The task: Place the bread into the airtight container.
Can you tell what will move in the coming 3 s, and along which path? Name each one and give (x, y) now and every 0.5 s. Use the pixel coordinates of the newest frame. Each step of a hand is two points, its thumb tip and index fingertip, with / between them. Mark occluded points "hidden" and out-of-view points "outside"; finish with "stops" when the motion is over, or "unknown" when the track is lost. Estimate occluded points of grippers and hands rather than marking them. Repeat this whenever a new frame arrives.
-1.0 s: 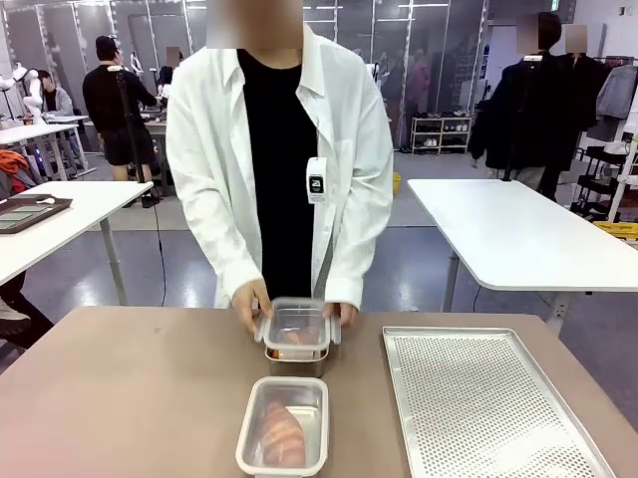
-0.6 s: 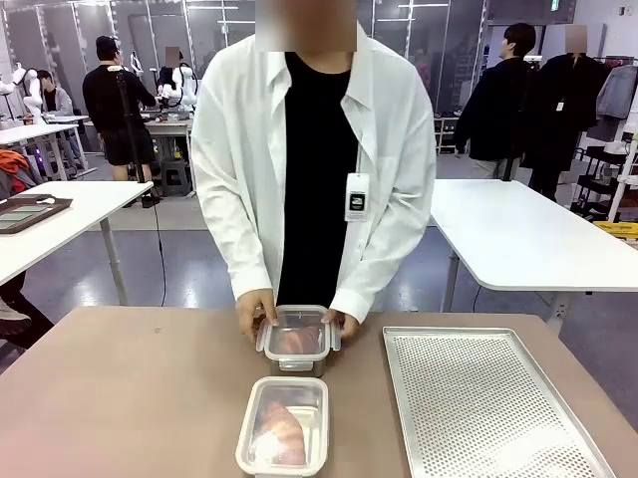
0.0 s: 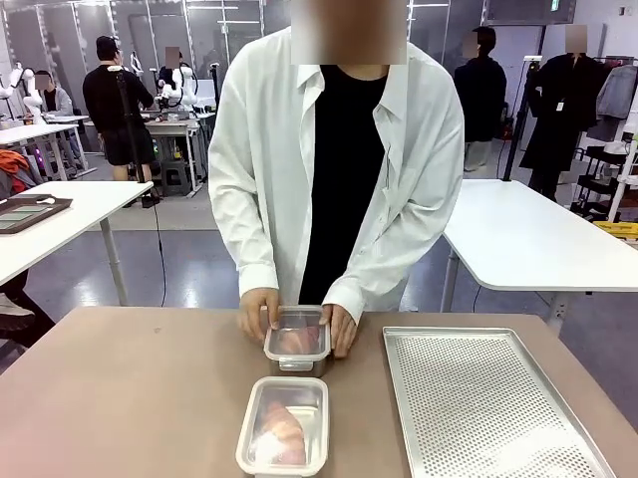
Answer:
hand on the left: (274, 326)/(262, 340) (294, 345)/(291, 365) (269, 311)/(270, 324) (238, 298)/(237, 306) (252, 306)/(248, 314) (270, 303)/(265, 312) (276, 302)/(271, 311)
hand on the right: (322, 323)/(332, 348) (293, 305)/(289, 320) (347, 285)/(350, 300) (372, 280)/(376, 291) (347, 299)/(350, 307) (373, 309)/(378, 316) outside

